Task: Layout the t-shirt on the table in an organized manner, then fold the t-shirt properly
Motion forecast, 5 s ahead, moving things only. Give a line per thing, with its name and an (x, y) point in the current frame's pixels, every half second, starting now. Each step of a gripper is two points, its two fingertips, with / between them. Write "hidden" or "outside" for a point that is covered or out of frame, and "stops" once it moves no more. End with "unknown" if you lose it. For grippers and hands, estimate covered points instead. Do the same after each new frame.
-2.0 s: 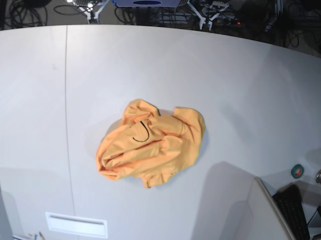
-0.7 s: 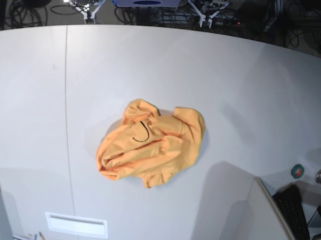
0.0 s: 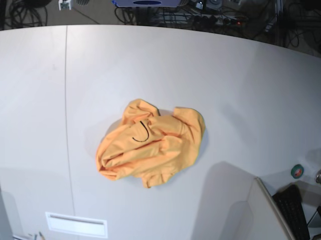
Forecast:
orange t-shirt: (152, 143) (152, 143) (152, 143) (152, 143) (154, 141) (155, 129) (153, 116) (154, 115) (154, 115) (154, 116) (178, 127)
robot's left gripper: outside (244, 34)/(244, 34) (285, 72)/(285, 72) (297, 71)/(292, 73) (296, 74)/(292, 76) (270, 83)/(265, 84) (253, 105)/(247, 106) (233, 109)/(227, 109) (222, 115)/(198, 114) (192, 116)/(172, 112) (220, 152)/(219, 152)
robot's right gripper: outside (65, 35)/(65, 35) (171, 106)/(164, 110) (190, 126)/(176, 136) (176, 132)/(169, 137) (179, 120)/(178, 121) (170, 91)/(159, 100) (152, 110)/(139, 116) (141, 118)/(141, 118) (140, 117)/(140, 117) (125, 117)/(125, 117)

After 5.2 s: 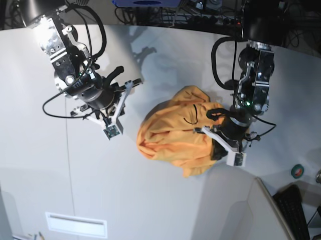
orange t-shirt: (190, 132) (180, 118) (181, 110) (181, 109) (181, 109) (181, 109) (170, 107) (157, 105) (157, 105) (157, 105) (149, 132)
robot's left gripper: (213, 159)/(212, 159) (193, 88)/(193, 87) (194, 60)/(183, 49) (231, 92)/(198, 77) (249, 85)/(217, 75) (261, 73)/(236, 76) (247, 97)/(220, 97) (245, 105)/(217, 104) (215, 140)/(187, 142) (208, 152)/(181, 155) (186, 157)/(185, 157)
robot's right gripper: (123, 117)/(123, 117) (106, 126)/(106, 126) (123, 129)/(107, 131) (137, 116)/(121, 119) (157, 101)/(141, 105) (142, 104)/(126, 105) (141, 107)/(126, 106) (100, 104)/(100, 104) (100, 104)/(99, 104) (100, 104)/(99, 104) (92, 102)/(91, 102)

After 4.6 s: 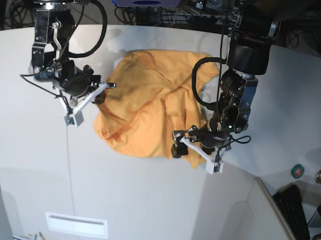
orange t-shirt: (157, 105) (146, 138) (128, 173) (118, 150) (123, 134) (122, 139) (121, 138) (120, 135) (123, 130) (124, 126) (123, 125)
robot's left gripper: (202, 154)/(176, 156) (188, 160)/(187, 160) (180, 224)/(179, 224) (188, 135)/(187, 135) (183, 134)/(182, 134) (175, 125)/(174, 125) (175, 124)/(174, 124) (172, 117)/(172, 117) (205, 99)/(177, 99) (205, 165)/(182, 170) (187, 173)/(164, 169)
robot's right gripper: (100, 104)/(99, 104) (86, 105)/(85, 105) (53, 185)/(52, 185) (37, 135)/(36, 135) (41, 170)/(40, 170) (55, 163)/(37, 161) (64, 110)/(46, 107) (71, 98)/(71, 98) (57, 100)/(57, 100) (59, 99)/(58, 99) (60, 98)/(59, 98)

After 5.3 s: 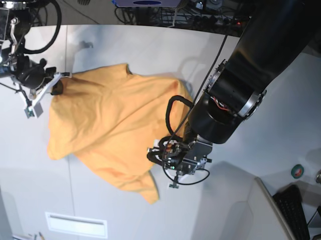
orange t-shirt: (123, 125) (123, 125) (129, 120) (139, 111) (137, 117) (128, 133) (95, 200) (118, 170) (130, 135) (133, 126) (134, 125)
robot's left gripper: (186, 159)/(163, 155) (181, 158)/(170, 156) (187, 157)/(186, 157) (237, 124)/(237, 124) (244, 87)/(243, 87) (230, 179)/(229, 179) outside (235, 191)/(234, 191) (228, 103)/(227, 103) (242, 85)/(228, 90) (246, 93)/(233, 99)
robot's right gripper: (60, 96)/(59, 96) (60, 96)/(59, 96) (59, 95)/(59, 95) (60, 88)/(59, 88) (61, 79)/(60, 79) (33, 158)/(33, 158) outside (7, 151)/(6, 151) (33, 77)/(33, 77) (32, 76)/(30, 75) (25, 91)/(21, 90)

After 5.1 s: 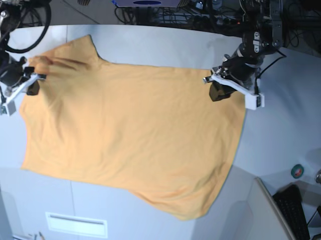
orange t-shirt: (134, 125) (134, 125) (134, 125) (134, 124) (134, 122) (134, 120) (127, 139) (113, 171) (101, 202) (97, 213) (106, 174)
robot's left gripper: (220, 99)/(214, 101) (247, 92)/(247, 92) (265, 77)/(249, 85) (246, 85)/(229, 93) (234, 86)/(234, 87) (241, 80)/(241, 80) (247, 146)/(246, 146) outside outside outside (225, 172)/(225, 172)
robot's right gripper: (34, 96)/(33, 96) (28, 80)/(27, 80) (37, 69)/(23, 65) (38, 73)/(24, 69) (42, 75)/(30, 70) (36, 61)/(36, 61) (5, 134)/(5, 134) outside outside outside outside

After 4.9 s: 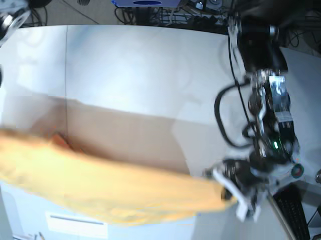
orange t-shirt: (103, 184) (120, 132) (125, 127) (125, 127) (126, 126) (130, 119) (133, 114) (134, 120) (134, 135) (132, 141) (131, 142)
robot's left gripper: (226, 206)/(225, 206) (226, 114)/(226, 114) (233, 94)/(233, 94) (233, 95)/(232, 95) (233, 95)/(232, 95) (233, 92)/(232, 92) (241, 75)/(241, 75) (245, 96)/(245, 96) (235, 122)/(234, 122) (233, 145)/(232, 145) (227, 149)/(227, 149)
robot's right gripper: outside (24, 80)/(24, 80) (28, 89)/(22, 87) (28, 63)/(14, 61) (39, 65)/(25, 62) (38, 49)/(37, 49) (39, 39)/(39, 39) (33, 77)/(33, 77) (25, 111)/(25, 111) (21, 137)/(21, 137) (31, 146)/(31, 146)

